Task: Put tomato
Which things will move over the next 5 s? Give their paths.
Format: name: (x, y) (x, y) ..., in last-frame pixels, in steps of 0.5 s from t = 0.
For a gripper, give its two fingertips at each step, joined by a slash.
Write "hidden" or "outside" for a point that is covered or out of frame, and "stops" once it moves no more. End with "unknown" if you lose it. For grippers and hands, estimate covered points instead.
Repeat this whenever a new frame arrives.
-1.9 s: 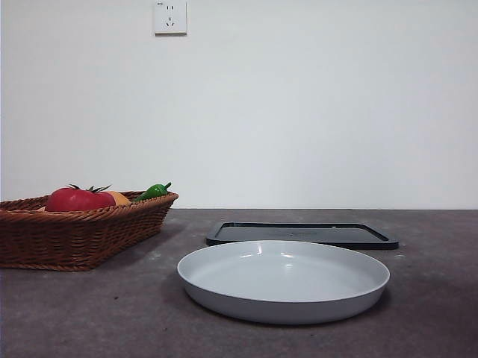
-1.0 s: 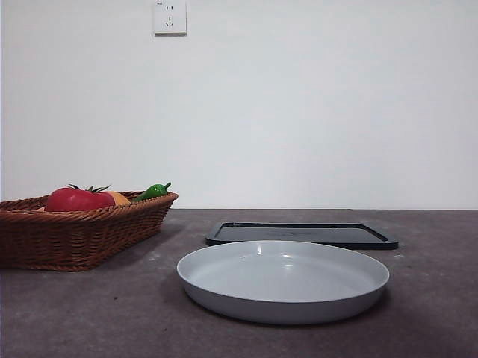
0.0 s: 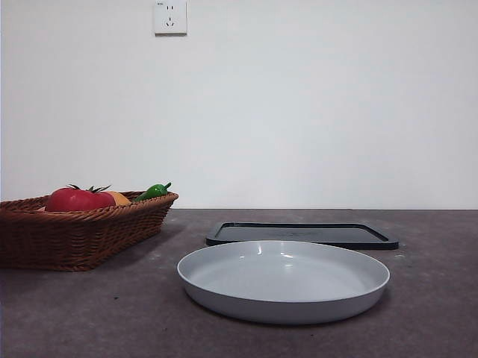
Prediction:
red tomato: (79, 216) (79, 216) (79, 216) (79, 216) (79, 216) (79, 216) (81, 213) (136, 115) (232, 148) (268, 217) (274, 246)
left gripper: outside outside (19, 11)/(0, 37) (74, 73)/(18, 99) (98, 142)/(45, 155) (112, 198)/(60, 201) (108, 205)/(60, 207) (157, 101)/(113, 116) (255, 132)/(207, 149) (292, 204)/(243, 211) (300, 208)/(247, 216)

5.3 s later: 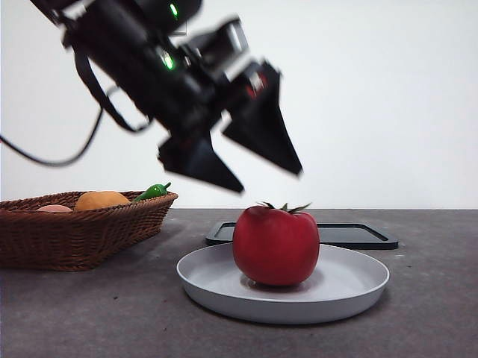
red tomato: (275, 247) (275, 247) (275, 247) (275, 247) (275, 247) (275, 247) (273, 245) (273, 210) (282, 146) (298, 210) (300, 213)
left gripper: (300, 174)/(242, 191) (180, 51)/(130, 89) (82, 6)/(41, 63) (60, 0)/(23, 65) stops
right gripper: outside outside outside outside (276, 127)/(326, 160) (240, 207)/(297, 214) (237, 250)/(299, 244) (243, 216)/(297, 207) (259, 149)/(305, 147) (277, 216)/(317, 211) (274, 215)/(319, 211)

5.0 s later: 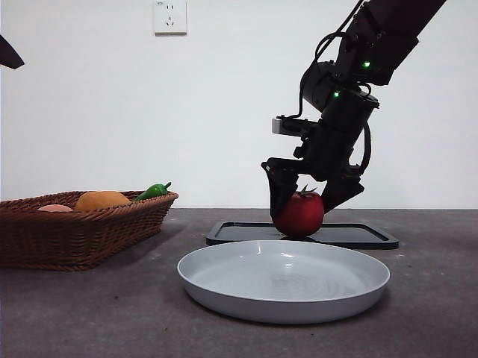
left gripper: (58, 0)/(22, 66) (58, 0)/(22, 66) (58, 0)/(22, 66) (54, 6)/(26, 55) (43, 21)/(39, 29) (43, 21)/(39, 29) (18, 21)/(10, 29) outside outside outside outside
right gripper: (274, 218)/(319, 214) (293, 115)/(343, 126) (354, 11)/(404, 41) (415, 0)/(446, 30) (435, 1)/(441, 7) stops

